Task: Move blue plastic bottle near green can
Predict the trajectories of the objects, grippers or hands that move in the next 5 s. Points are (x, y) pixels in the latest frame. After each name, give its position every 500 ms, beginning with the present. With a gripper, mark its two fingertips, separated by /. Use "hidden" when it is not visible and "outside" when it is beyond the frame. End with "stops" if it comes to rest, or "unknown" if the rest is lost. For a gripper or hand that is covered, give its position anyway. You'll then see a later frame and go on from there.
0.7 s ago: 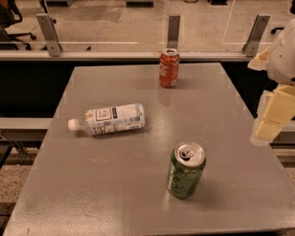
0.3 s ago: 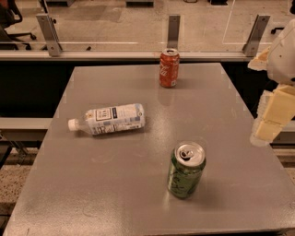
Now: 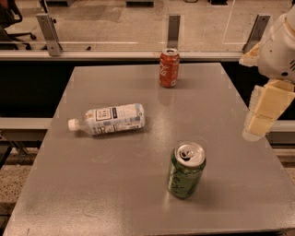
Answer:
clear plastic bottle with white and blue label: (110, 120) (110, 120) (110, 120) (110, 120) (110, 120) (110, 120) (110, 120) (110, 120) (110, 120) (116, 119) (136, 115)
robot gripper: (251, 137)/(242, 62) (228, 129)/(218, 58) (203, 125)/(192, 60) (179, 125)/(167, 65) (162, 127)/(150, 71) (149, 131)/(137, 78) (141, 135)/(131, 85) (138, 133)/(131, 92) (136, 130)/(131, 99) (140, 127)/(136, 103) (159, 123)/(156, 99)

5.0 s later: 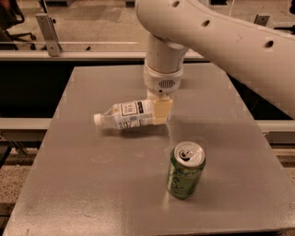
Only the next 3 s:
clear plastic bottle with white and blue label: (136, 115) (155, 118) (165, 125) (171, 134) (177, 142) (173, 147) (171, 149)
robot gripper: (159, 123)/(156, 99) (179, 127)/(174, 101) (192, 134)/(185, 108) (200, 143)/(191, 116) (209, 152)/(197, 124) (206, 156)/(193, 128) (205, 158)/(191, 129)

